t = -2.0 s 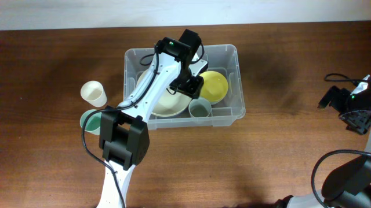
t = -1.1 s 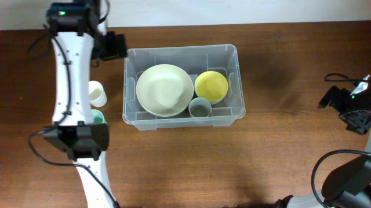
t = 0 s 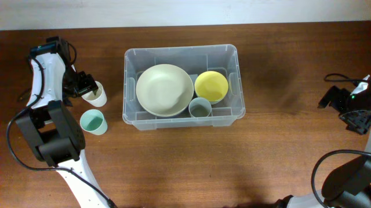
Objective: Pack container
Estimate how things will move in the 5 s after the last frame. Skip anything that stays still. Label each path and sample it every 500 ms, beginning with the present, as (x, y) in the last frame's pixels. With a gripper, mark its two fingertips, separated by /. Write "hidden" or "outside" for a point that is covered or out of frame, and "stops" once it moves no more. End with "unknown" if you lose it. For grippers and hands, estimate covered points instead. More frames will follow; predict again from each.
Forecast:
cream cup: (94, 94) (79, 58) (93, 38) (180, 62) (195, 87) (195, 97) (198, 101) (200, 106) stops
robot's left gripper: (72, 104)/(94, 93) (78, 88)/(79, 88) (77, 30)/(77, 30) (168, 67)/(168, 67) (187, 89)/(187, 89) (186, 96)/(186, 96) (187, 97)/(187, 97) (185, 97)/(194, 100) (148, 67)/(176, 70) (54, 87)/(88, 71) (62, 121)/(90, 102)

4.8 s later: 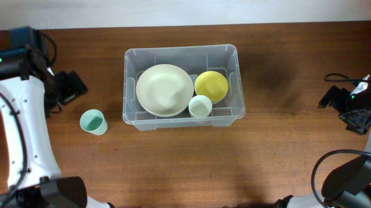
mint green cup: (94, 122) (94, 122) (94, 122) (94, 122) (83, 99) (102, 89) (143, 91) (183, 93) (199, 97) (200, 102) (201, 105)
robot's left gripper: (52, 118)/(83, 98) (70, 133)/(95, 113) (70, 140)/(92, 119) (75, 139)/(93, 122) (81, 117)/(81, 117) (69, 40)/(69, 40) (174, 64)/(174, 64) (189, 92)/(189, 92) (186, 92)/(187, 92) (183, 95)/(188, 96) (169, 88)/(197, 93)

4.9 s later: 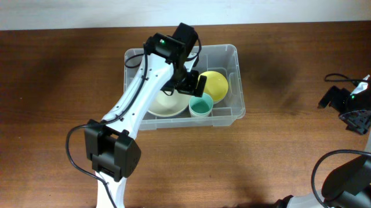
robot's left gripper: (173, 90)/(200, 95) (149, 86)/(178, 88) (150, 86)/(178, 88) (165, 63)/(189, 76) (151, 55)/(176, 72) (124, 84)/(154, 97) (109, 112)/(142, 121) (100, 118)/(134, 125) (99, 125)/(133, 132) (103, 128)/(135, 136) (103, 128)/(135, 136)

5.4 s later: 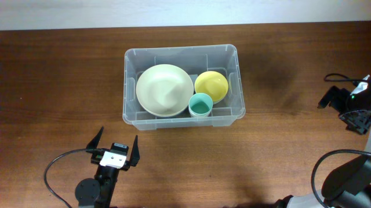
robot's right gripper: (320, 107)/(346, 126) (320, 107)/(346, 126) (324, 99)/(349, 118) (283, 94)/(316, 99) (272, 119)/(306, 117) (277, 118)/(312, 115) (268, 120)/(300, 118) (261, 126)/(291, 125) stops

